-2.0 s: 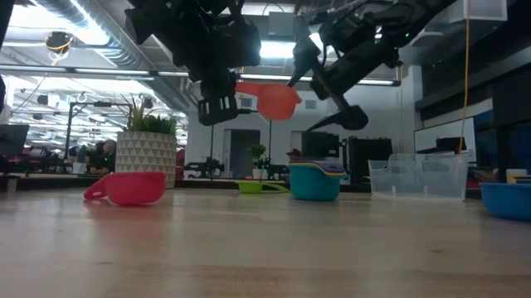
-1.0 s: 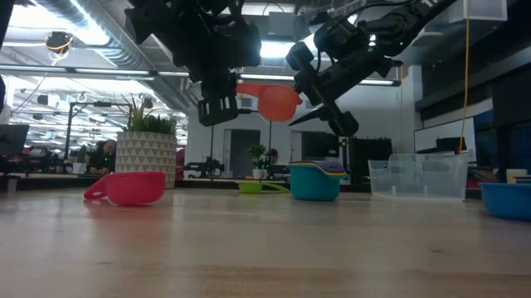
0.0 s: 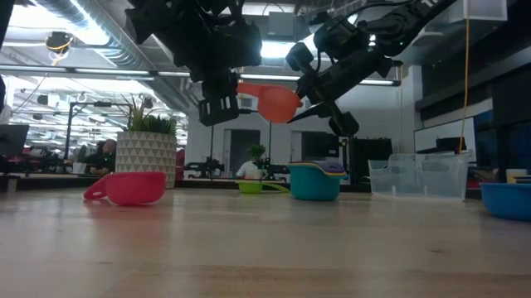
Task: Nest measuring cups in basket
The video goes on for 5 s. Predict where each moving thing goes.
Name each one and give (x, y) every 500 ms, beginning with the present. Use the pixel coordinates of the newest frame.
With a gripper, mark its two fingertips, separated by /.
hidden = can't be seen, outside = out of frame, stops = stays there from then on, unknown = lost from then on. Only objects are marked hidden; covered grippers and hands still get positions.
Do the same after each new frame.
orange measuring cup: (274, 101) (276, 103) (284, 110) (299, 119) (313, 127) (323, 142) (320, 154) (312, 170) stops
robot's left gripper: (236, 90)/(236, 91) (241, 88)/(242, 94) (250, 93)/(251, 102) (266, 110)/(267, 117) (274, 114)/(274, 120) (273, 114)/(275, 120) (273, 114)/(275, 120) (273, 114)/(275, 120) (271, 117)/(274, 122) (272, 131)/(277, 134) (269, 156)/(274, 158)
robot's right gripper: (281, 118)/(286, 126) (282, 120)/(287, 127) (287, 125)/(292, 131) (294, 127)/(297, 132) (311, 136)/(312, 141) (312, 138)/(310, 141) (309, 149)/(308, 153) (305, 147)/(303, 150) (309, 126)/(307, 131) (343, 124)/(339, 129) (361, 172)/(357, 174)

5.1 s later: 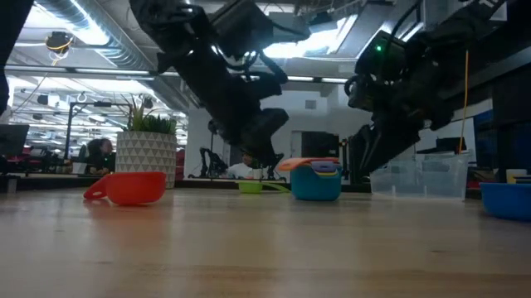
robot's left gripper: (268, 162)/(274, 164) (268, 166)/(274, 168) (273, 163)/(279, 165) (273, 163)/(280, 164) (274, 163)/(281, 164) (274, 164)/(282, 164) (277, 165)/(284, 165) (290, 158)/(298, 156) (288, 148)/(296, 146) (273, 144)/(281, 145) (274, 171)/(282, 170)
robot's right gripper: (365, 177)/(360, 179) (357, 180)/(353, 181) (357, 181)/(352, 182) (349, 178)/(346, 178) (347, 191)/(343, 191) (342, 199)/(339, 199) (325, 188)/(322, 189) (322, 189)/(319, 189) stops

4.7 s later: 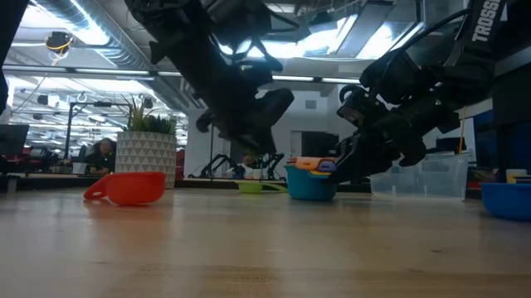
purple measuring cup: (315, 173) (310, 173) (305, 173) stops
robot's left gripper: (266, 152)/(274, 153) (288, 173)/(296, 172) (278, 180)/(287, 180) (264, 160)/(270, 160) (266, 152)/(272, 153) stops
robot's right gripper: (322, 189)/(319, 190) (319, 184)/(316, 184) (326, 184)/(323, 184) (363, 151)/(358, 153) (380, 114)/(375, 118) (391, 104)/(381, 117) (495, 151)/(473, 167) outside/(516, 198) (528, 198)/(513, 214) (524, 215)/(515, 223) (512, 215)/(508, 220)

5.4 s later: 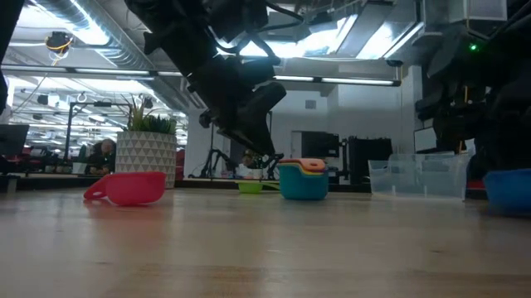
blue measuring cup: (515, 190) (487, 140) (382, 89) (346, 111) (310, 134) (304, 144) (305, 153) (307, 162) (309, 166) stops
robot's left gripper: (266, 153)/(272, 154) (263, 129)/(269, 129) (221, 96)/(223, 97) (190, 106)/(192, 105) stops
robot's right gripper: (511, 217)/(509, 218) (465, 176)/(464, 177) (366, 115)/(366, 116) (318, 120)/(318, 121) (300, 144)/(301, 145) (301, 162)/(302, 162) (303, 163)/(304, 164) (301, 161)/(306, 165) (300, 159)/(305, 163) (302, 112)/(305, 118) (344, 104)/(341, 113)

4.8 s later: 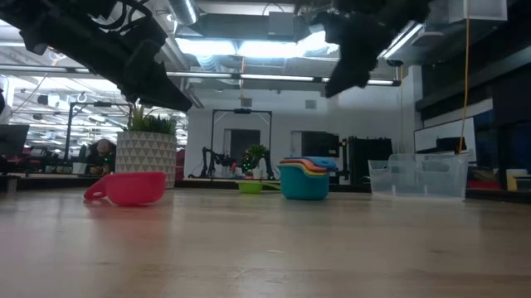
red measuring cup: (129, 188) (129, 188) (129, 188) (129, 188) (129, 188) (129, 188) (129, 188) (140, 185) (207, 161) (226, 142) (232, 124)
robot's left gripper: (190, 107)/(192, 106) (194, 106)/(200, 101) (214, 69)/(218, 62) (215, 83)/(214, 77) (183, 139)/(177, 132) (159, 171)/(152, 167) (151, 195)/(145, 193) (150, 194)/(148, 193) (205, 171)/(205, 171) (238, 118)/(239, 118) (229, 109)/(230, 109)
robot's right gripper: (326, 94)/(326, 101) (358, 119)/(352, 131) (357, 127)/(351, 138) (355, 125)/(348, 135) (355, 125)/(348, 136) (355, 125)/(348, 136) (355, 125)/(348, 136) (355, 125)/(348, 136) (355, 124)/(348, 135) (320, 91)/(318, 104) (304, 63)/(306, 73)

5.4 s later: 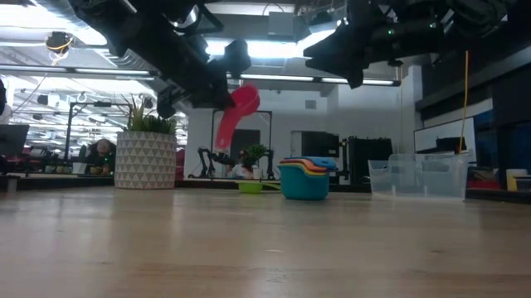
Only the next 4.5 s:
red measuring cup: (237, 110) (252, 97) (289, 90) (309, 114) (305, 132) stops
robot's left gripper: (233, 105)/(234, 105) (245, 96)/(246, 95) (278, 93)/(279, 92) (300, 121)/(301, 121) (292, 143)/(293, 143) (294, 146)/(294, 145) (293, 147)/(294, 146) (294, 146)/(294, 145) (292, 147)/(293, 146) (290, 149)/(292, 148)
robot's right gripper: (303, 58)/(305, 68) (308, 83)/(310, 88) (320, 113)/(320, 114) (336, 137)/(334, 135) (335, 135)/(332, 133) (333, 133)/(331, 131) (331, 126)/(327, 126) stops

